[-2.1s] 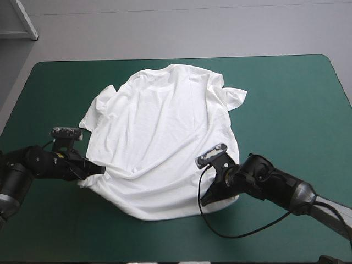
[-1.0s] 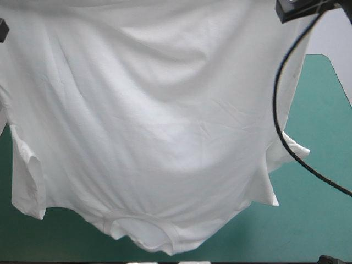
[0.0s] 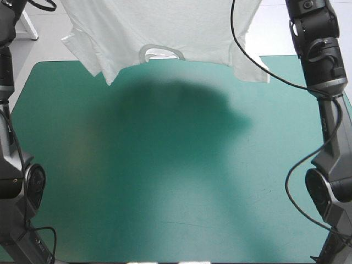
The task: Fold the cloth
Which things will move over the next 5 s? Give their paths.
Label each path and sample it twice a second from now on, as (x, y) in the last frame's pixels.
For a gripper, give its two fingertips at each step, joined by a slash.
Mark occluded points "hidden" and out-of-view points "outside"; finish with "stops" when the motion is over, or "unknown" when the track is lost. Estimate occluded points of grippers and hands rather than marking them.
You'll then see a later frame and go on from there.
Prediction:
white T-shirt: (162, 26) (170, 51) (177, 73) (178, 98) (175, 132) (172, 149) (168, 166) (167, 169) stops
left gripper: outside outside (118, 59)/(114, 62) (115, 105)/(112, 108) (106, 165)/(102, 169) (101, 186)/(91, 193) (96, 207)/(81, 217) (100, 154)/(87, 168) (112, 136)/(103, 146) (116, 134)/(108, 143) (118, 134)/(111, 142)
right gripper: outside outside (229, 72)/(233, 76) (241, 119)/(245, 123) (254, 175)/(259, 181) (255, 192)/(265, 200) (257, 210)/(270, 220) (262, 195)/(277, 207) (262, 192)/(277, 204) (245, 169)/(260, 180) (226, 142)/(240, 151)

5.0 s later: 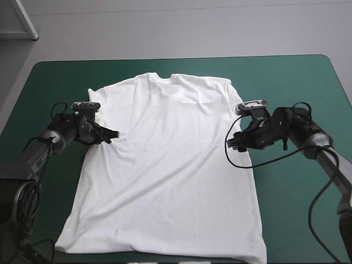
white T-shirt: (167, 169) (167, 169) (166, 169) (165, 168) (165, 154) (165, 116) (166, 78) (173, 85) (175, 111) (174, 144) (174, 153)
left gripper: (118, 134)/(111, 142) (118, 134)/(111, 142) (115, 127)/(107, 134) (111, 119)/(102, 127) (105, 102)/(96, 111) (97, 67)/(86, 82) (89, 32)/(76, 52) (102, 58)/(90, 68) (109, 111)/(99, 115) (108, 172)/(103, 176) (107, 185)/(101, 190)
right gripper: (227, 143)/(240, 151) (218, 132)/(228, 140) (219, 125)/(226, 132) (219, 119)/(225, 123) (221, 101)/(225, 105) (224, 62)/(228, 67) (226, 24)/(231, 29) (238, 49)/(242, 54) (239, 105)/(243, 109) (233, 172)/(237, 177) (235, 184)/(241, 189)

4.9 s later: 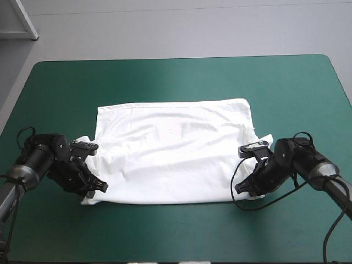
left gripper: (107, 186)/(101, 191) (109, 173)/(99, 183) (92, 138)/(71, 155) (95, 146)/(85, 167) (88, 143)/(80, 158) (86, 142)/(79, 152) (85, 142)/(79, 150) (86, 144)/(81, 148) (84, 141)/(80, 149) (88, 137)/(81, 148) (90, 138)/(82, 150)
right gripper: (235, 188)/(240, 193) (233, 161)/(247, 169) (254, 146)/(271, 154) (267, 162)/(284, 171) (270, 168)/(287, 177) (268, 172)/(286, 181) (269, 173)/(286, 182) (268, 173)/(287, 181) (271, 177)/(289, 184) (275, 177)/(293, 184) (277, 176)/(295, 183)

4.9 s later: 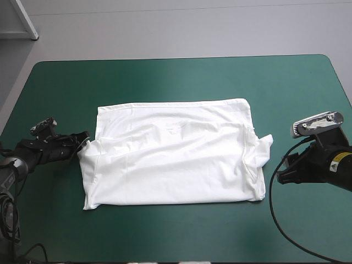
left gripper: (90, 137)/(81, 150) (91, 142)/(85, 150) (93, 134)/(88, 140) (131, 145)/(129, 150) (121, 141)/(113, 152) (111, 138)/(97, 155) (102, 140)/(84, 161) (96, 152)/(77, 174) (93, 156)/(73, 181) (92, 157)/(72, 183) (92, 161)/(71, 185)
right gripper: (277, 176)/(295, 183) (276, 176)/(294, 183) (275, 177)/(293, 183) (274, 177)/(292, 184) (273, 165)/(291, 174) (272, 154)/(290, 163) (268, 142)/(284, 153) (259, 131)/(270, 144) (258, 129)/(267, 139) (235, 129)/(245, 135) (207, 142)/(219, 151)

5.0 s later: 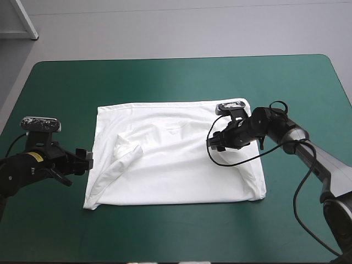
white T-shirt: (174, 153) (174, 153) (174, 153) (174, 153) (175, 153) (176, 153) (176, 153) (176, 153) (177, 152) (178, 135) (177, 127)
left gripper: (92, 161)/(71, 185) (90, 169)/(66, 190) (93, 190)/(70, 206) (104, 195)/(89, 208) (116, 198)/(103, 206) (121, 199)/(107, 205) (121, 199)/(107, 205) (121, 198)/(108, 204) (120, 190)/(107, 197) (124, 144)/(111, 149) (124, 121)/(113, 127)
right gripper: (207, 142)/(219, 151) (219, 157)/(232, 166) (247, 192)/(262, 202) (252, 204)/(269, 216) (251, 201)/(268, 212) (245, 197)/(259, 206) (237, 197)/(247, 204) (238, 197)/(243, 202) (240, 191)/(245, 196) (228, 143)/(233, 147) (222, 117)/(229, 122)

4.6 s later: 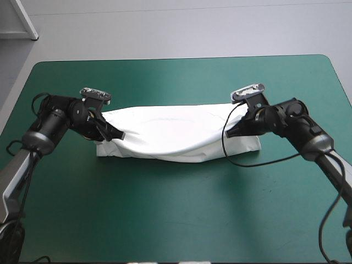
white T-shirt: (178, 132) (177, 126) (176, 120) (176, 119) (176, 119) (176, 119) (176, 119) (175, 119) (169, 118) (164, 117) (160, 116)
left gripper: (124, 135)/(112, 140) (124, 118)/(113, 124) (124, 101)/(114, 108) (146, 103)/(136, 109) (173, 111)/(162, 115) (190, 118)/(178, 121) (191, 125)/(178, 128) (191, 125)/(178, 128) (191, 125)/(178, 128) (191, 125)/(178, 128) (185, 113)/(172, 115)
right gripper: (226, 133)/(230, 137) (222, 113)/(229, 118) (217, 92)/(227, 99) (234, 97)/(245, 107) (257, 109)/(266, 121) (263, 118)/(272, 130) (248, 121)/(256, 129) (234, 116)/(243, 122) (223, 108)/(230, 113) (212, 99)/(218, 104) (201, 91)/(206, 96)

